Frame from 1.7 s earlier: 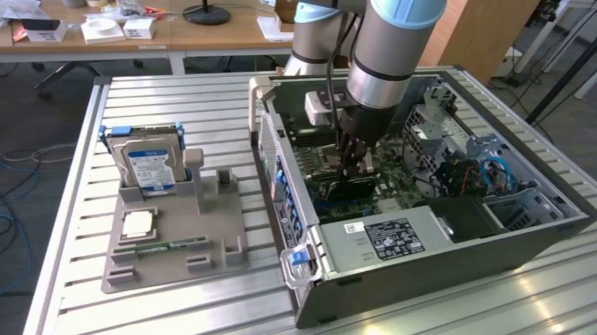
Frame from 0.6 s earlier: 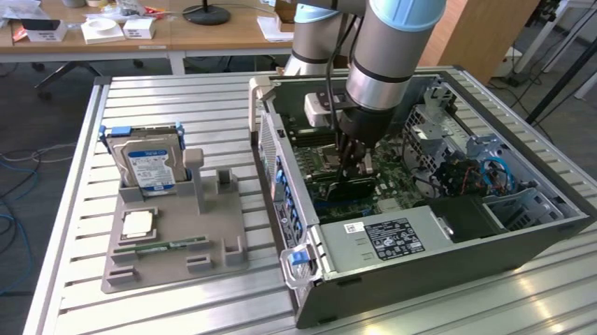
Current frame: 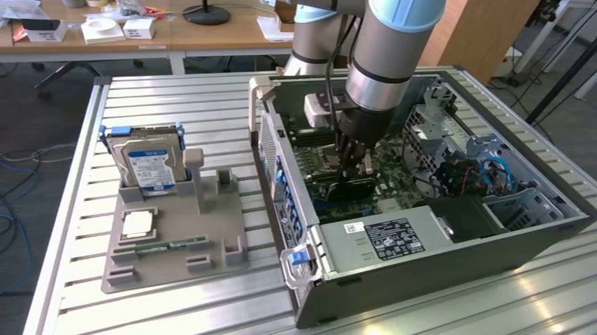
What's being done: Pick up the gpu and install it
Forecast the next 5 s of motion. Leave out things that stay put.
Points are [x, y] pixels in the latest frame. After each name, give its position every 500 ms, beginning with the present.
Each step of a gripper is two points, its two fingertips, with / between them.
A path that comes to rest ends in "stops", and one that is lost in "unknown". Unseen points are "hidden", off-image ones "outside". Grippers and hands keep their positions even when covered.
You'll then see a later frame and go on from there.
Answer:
gripper: [342, 180]/[342, 180] [341, 181]/[341, 181] [341, 181]/[341, 181] [342, 178]/[342, 178] [344, 174]/[344, 174] [345, 168]/[345, 169] [347, 164]/[347, 164] [348, 160]/[348, 160] [349, 155]/[349, 155] [351, 151]/[351, 152] [352, 148]/[352, 148]

